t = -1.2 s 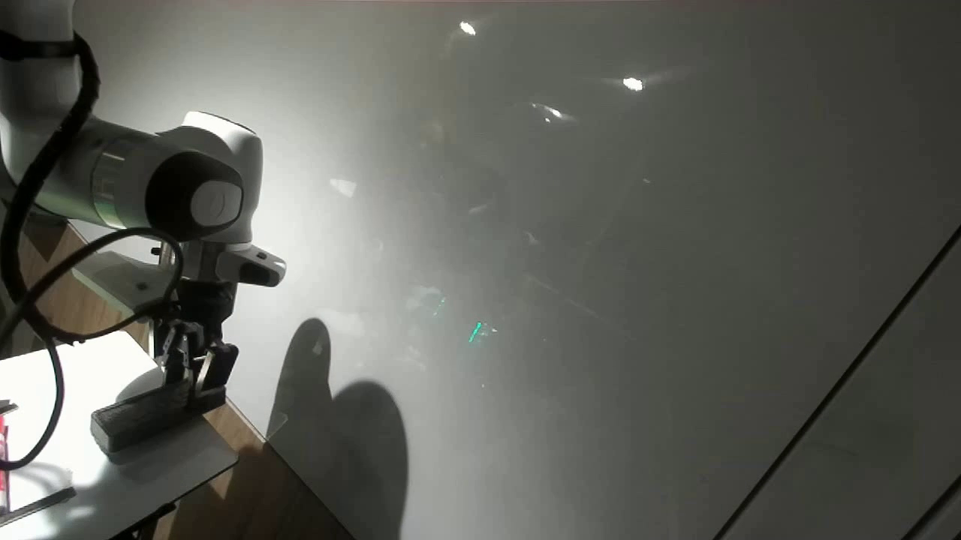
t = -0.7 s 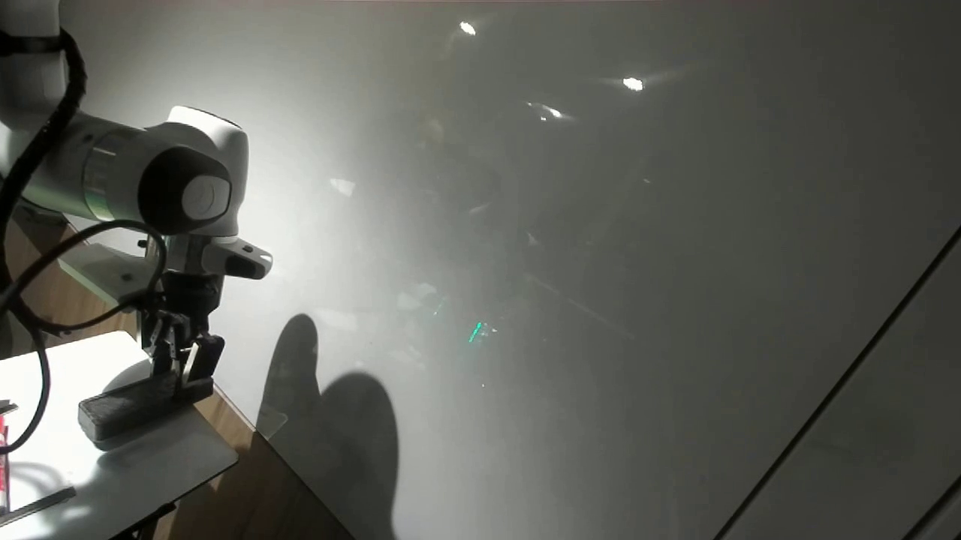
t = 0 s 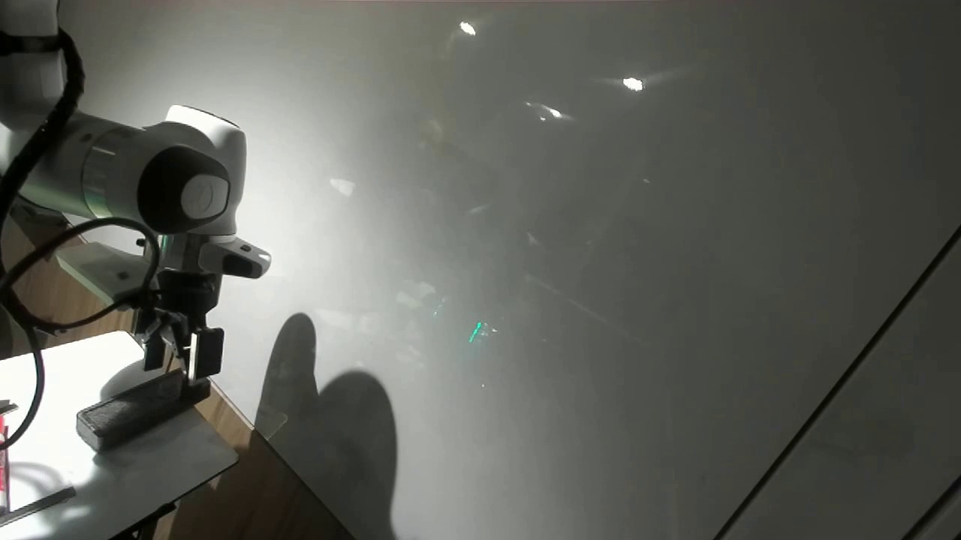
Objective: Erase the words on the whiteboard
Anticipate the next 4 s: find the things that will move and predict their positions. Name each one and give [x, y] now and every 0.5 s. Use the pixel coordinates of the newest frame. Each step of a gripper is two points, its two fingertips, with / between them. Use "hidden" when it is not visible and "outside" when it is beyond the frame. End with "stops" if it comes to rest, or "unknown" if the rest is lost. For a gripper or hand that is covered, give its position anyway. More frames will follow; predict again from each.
gripper: [189, 398]/[154, 371] [202, 377]/[168, 349] [207, 287]/[165, 261] [209, 251]/[161, 226] stops

